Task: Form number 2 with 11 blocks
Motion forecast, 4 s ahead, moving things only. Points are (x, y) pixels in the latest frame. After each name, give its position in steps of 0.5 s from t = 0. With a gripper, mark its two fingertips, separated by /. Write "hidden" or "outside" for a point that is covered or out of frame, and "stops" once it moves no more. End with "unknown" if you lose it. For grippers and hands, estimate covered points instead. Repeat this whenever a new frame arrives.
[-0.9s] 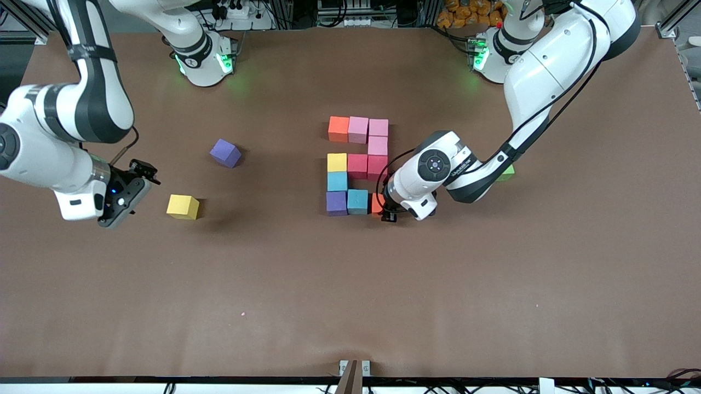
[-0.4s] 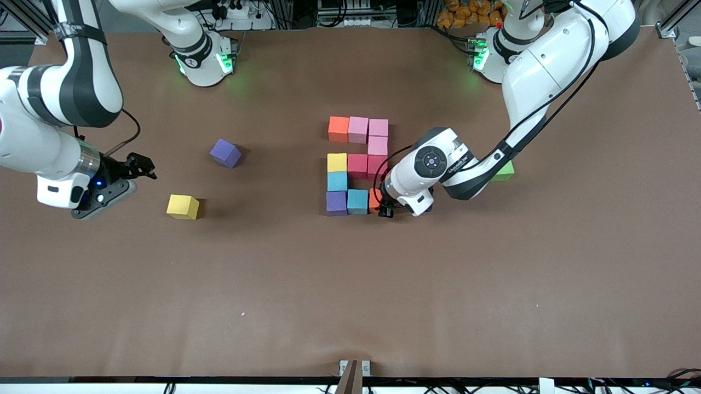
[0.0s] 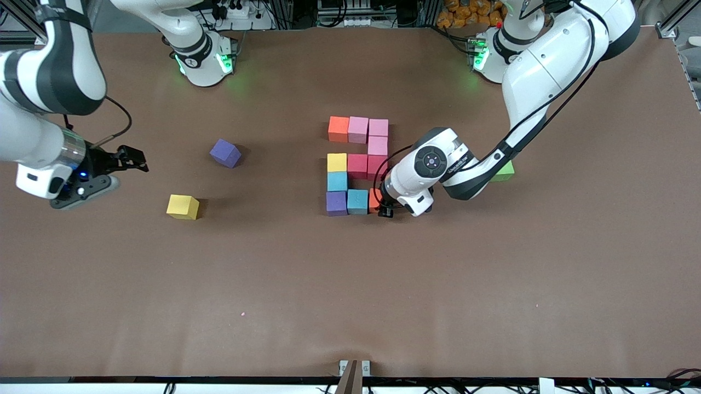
robot's left gripper: (378, 209)/(379, 193) (378, 213)/(379, 191) (373, 203)/(377, 175) (392, 219)/(394, 188) (460, 223)/(470, 190) (535, 197)/(560, 172) (590, 165)/(627, 149) (601, 156)/(645, 150) (598, 152)/(644, 150)
robot's right gripper: (113, 184)/(145, 169) (85, 183)/(119, 171) (64, 184)/(102, 174) (25, 175)/(68, 171) outside/(47, 168) (3, 165)/(52, 163) (18, 165)/(65, 162) (35, 163)/(82, 158) (35, 159)/(82, 152)

